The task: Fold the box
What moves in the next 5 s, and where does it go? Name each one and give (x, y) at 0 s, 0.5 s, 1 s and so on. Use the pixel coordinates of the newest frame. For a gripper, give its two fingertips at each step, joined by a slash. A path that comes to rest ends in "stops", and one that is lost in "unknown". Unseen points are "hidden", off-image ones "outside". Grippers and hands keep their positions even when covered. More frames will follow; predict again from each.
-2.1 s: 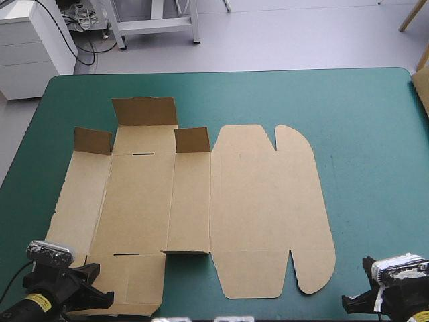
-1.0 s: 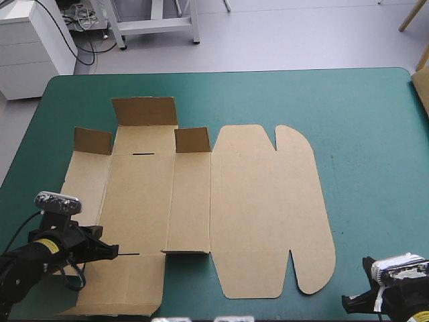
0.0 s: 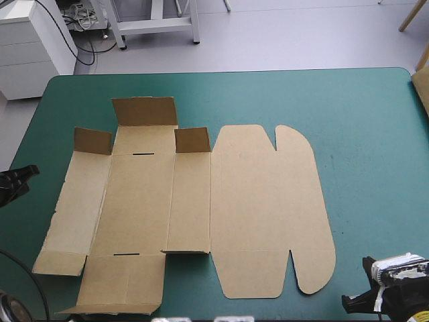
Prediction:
left gripper: (28, 176)/(28, 189) (29, 195)/(34, 200) (39, 205)/(46, 209) (49, 216)/(58, 217) (56, 225)/(66, 225) (53, 228)/(62, 229) (54, 222)/(64, 221) (51, 208)/(66, 201) (32, 203)/(44, 197) (29, 218)/(37, 215) (39, 223)/(48, 221)

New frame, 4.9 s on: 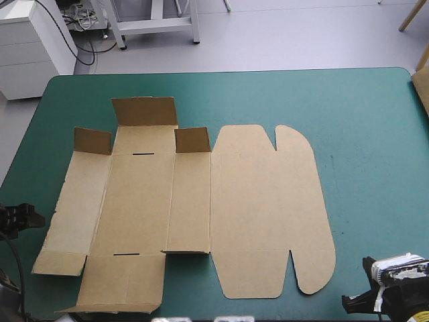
brown cardboard box: (190, 208) (190, 208) (190, 208) (190, 208) (190, 208) (190, 208) (191, 208) (192, 208) (194, 208) (195, 207) (199, 203)
left gripper: (37, 223)/(46, 221) (46, 223)/(55, 219) (56, 224)/(64, 220) (67, 224)/(76, 220) (71, 224)/(81, 219) (73, 222)/(83, 218) (82, 222)/(92, 217) (86, 223)/(93, 219) (86, 225)/(91, 222) (88, 222)/(91, 221) (101, 194)/(104, 192)

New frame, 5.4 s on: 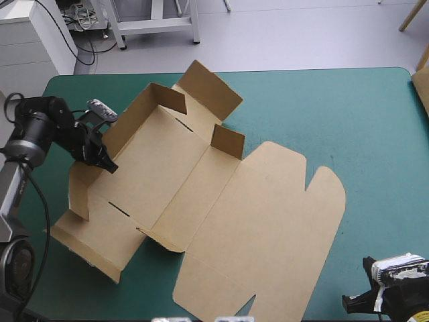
brown cardboard box: (202, 199) (223, 209) (251, 218) (261, 223) (261, 226) stops
left gripper: (112, 170)/(115, 169) (163, 152)/(165, 154) (208, 138)/(209, 142) (222, 135)/(222, 138) (224, 140)/(224, 143) stops
right gripper: (365, 260)/(369, 258) (365, 260)/(369, 258) (365, 260)/(369, 258) (365, 260)/(369, 258) (365, 260)/(369, 258) (365, 260)/(369, 258) (349, 262)/(385, 255) (342, 256)/(388, 247) (351, 187)/(365, 170) (341, 137)/(346, 115) (342, 142)/(348, 121)

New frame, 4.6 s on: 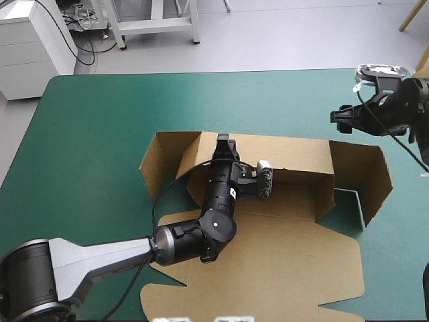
brown cardboard box: (261, 226) (258, 226) (254, 226) (251, 227) stops
left gripper: (223, 141)/(223, 144) (223, 141)/(223, 145) (223, 142)/(223, 145) (223, 141)/(223, 145) (224, 141)/(224, 144) (224, 141)/(224, 144) (224, 141)/(224, 144) (225, 141)/(225, 144) (227, 140)/(226, 152) (230, 138)/(228, 161) (212, 131)/(214, 161)
right gripper: (339, 130)/(344, 107) (343, 144)/(348, 123) (341, 164)/(345, 144) (338, 194)/(339, 173) (330, 211)/(328, 194) (315, 210)/(310, 201) (317, 194)/(326, 187) (321, 188)/(333, 183) (320, 186)/(329, 182) (317, 185)/(324, 181) (314, 178)/(319, 174)

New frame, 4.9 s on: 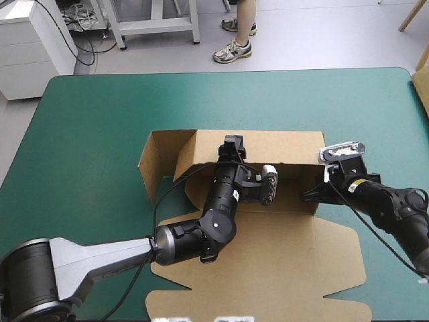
brown cardboard box: (251, 225) (253, 221) (255, 217) (256, 211) (264, 213) (264, 213) (264, 213) (264, 213) (265, 212) (269, 198) (270, 169)
left gripper: (232, 137)/(229, 168) (159, 116)/(175, 144) (89, 97)/(121, 124) (84, 143)/(80, 166) (78, 145)/(72, 166) (81, 149)/(77, 164) (76, 152)/(71, 164) (73, 154)/(67, 163) (73, 154)/(68, 164) (82, 153)/(79, 161) (113, 144)/(117, 144)
right gripper: (316, 184)/(321, 180) (308, 163)/(313, 160) (300, 142)/(305, 140) (288, 132)/(294, 130) (292, 132)/(299, 129) (299, 119)/(311, 117) (296, 127)/(308, 124) (294, 136)/(305, 133) (296, 141)/(303, 139) (310, 126)/(316, 124) (334, 106)/(340, 104)

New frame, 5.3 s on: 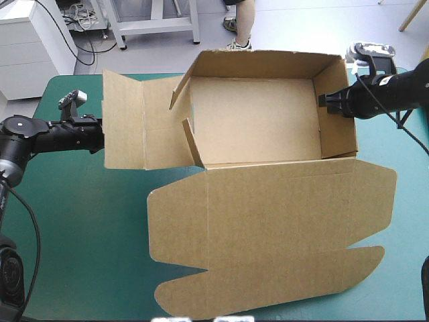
brown cardboard box: (257, 176) (244, 184) (237, 203) (223, 204) (214, 212) (203, 219) (195, 229) (202, 227) (209, 225) (212, 226) (211, 229)
left gripper: (142, 128)/(144, 126) (150, 129)/(152, 125) (151, 129)/(153, 125) (153, 131)/(155, 128) (158, 146)/(161, 143) (141, 163)/(147, 161) (117, 180)/(128, 179) (131, 173)/(141, 173) (145, 166)/(154, 166) (157, 161)/(167, 162) (164, 158)/(176, 159)
right gripper: (328, 109)/(332, 107) (299, 117)/(303, 115) (277, 127)/(283, 126) (265, 130)/(270, 128) (252, 134)/(257, 133) (240, 141)/(245, 140) (232, 150)/(237, 149) (246, 152)/(251, 151) (260, 154)/(266, 153) (267, 154)/(275, 154) (265, 154)/(277, 153)

